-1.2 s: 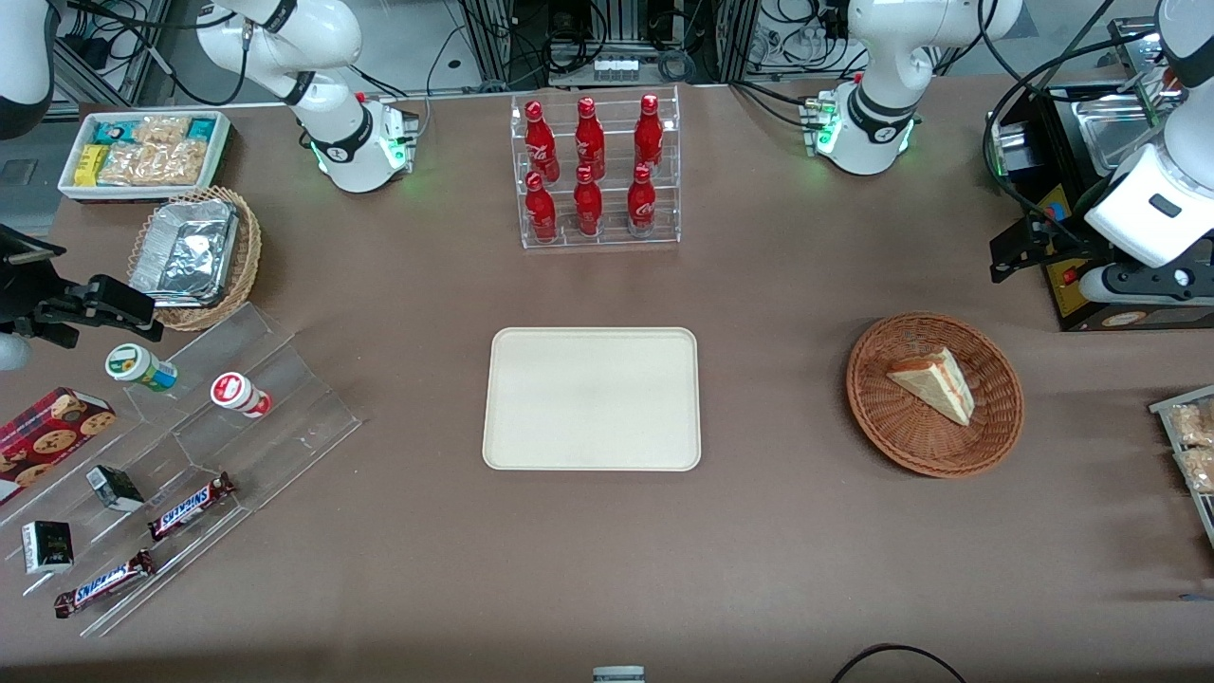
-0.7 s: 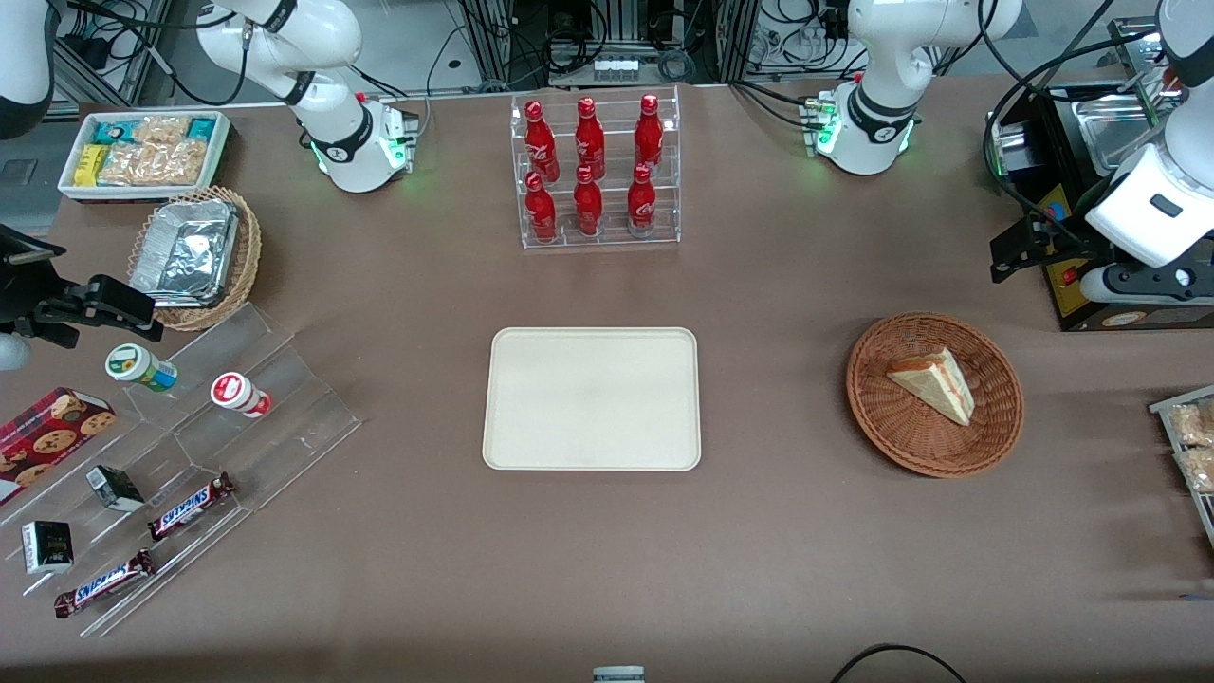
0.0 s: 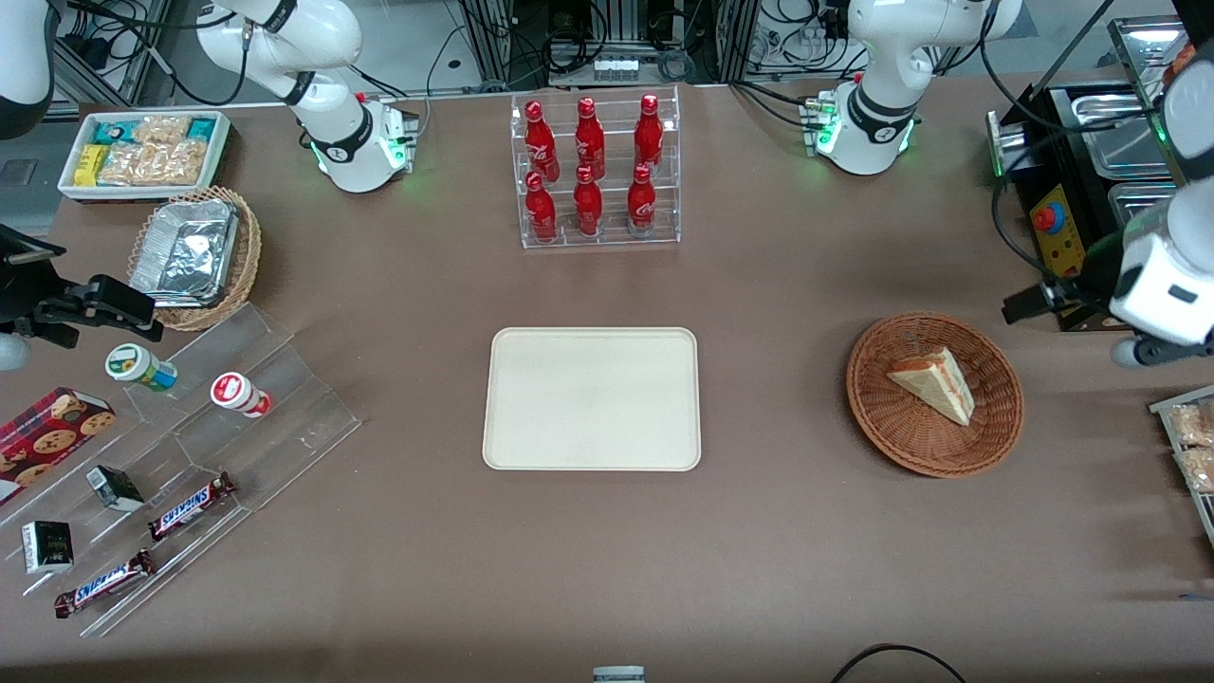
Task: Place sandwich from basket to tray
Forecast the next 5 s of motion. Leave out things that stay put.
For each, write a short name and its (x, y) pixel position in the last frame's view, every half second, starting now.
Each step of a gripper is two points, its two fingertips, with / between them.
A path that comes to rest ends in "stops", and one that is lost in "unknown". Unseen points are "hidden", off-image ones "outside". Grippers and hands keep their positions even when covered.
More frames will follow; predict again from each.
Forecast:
gripper: (1009, 315)/(1077, 296) (1004, 359)/(1055, 327) (960, 390)/(993, 351) (938, 399)/(965, 359) (924, 398)/(946, 366) (925, 391)/(940, 371) (862, 392)/(882, 377) (744, 377)/(764, 369) (652, 368)/(671, 366) (647, 368)/(665, 369) (654, 382)/(674, 383)

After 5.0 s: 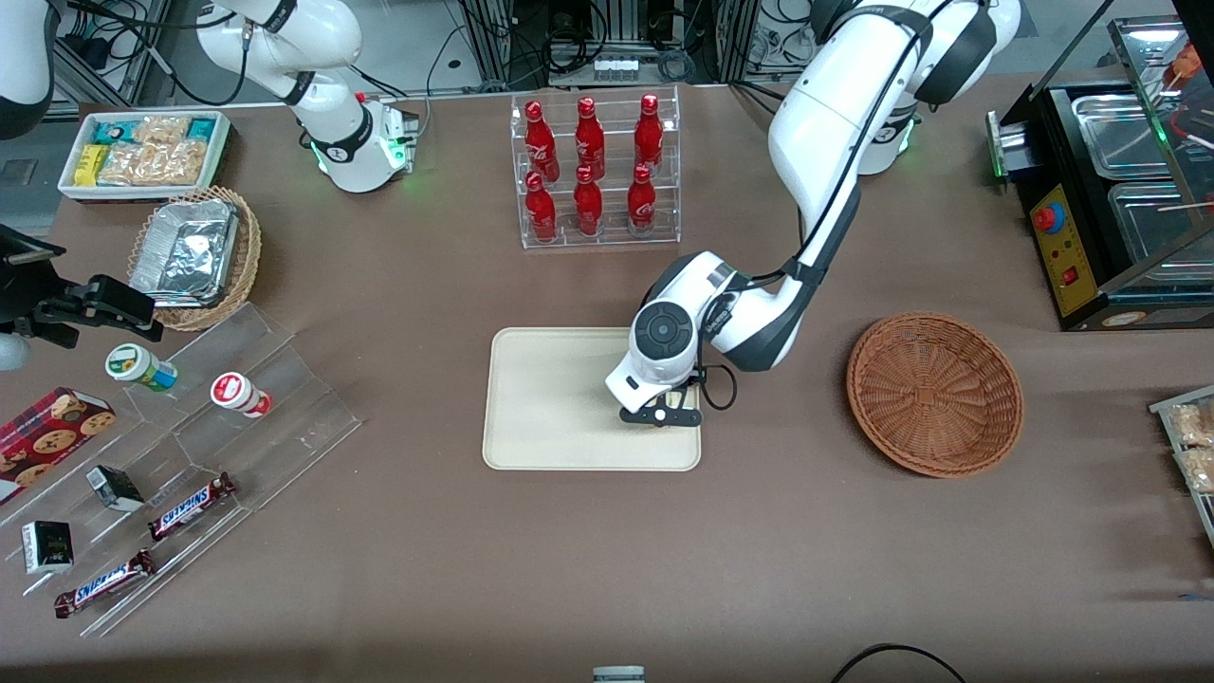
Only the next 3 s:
gripper: (653, 382)/(674, 383) (648, 386)/(675, 388) (662, 377)/(718, 374) (765, 373)/(828, 359) (909, 341)/(979, 326) (980, 269)/(1059, 257) (976, 254)/(1052, 248)

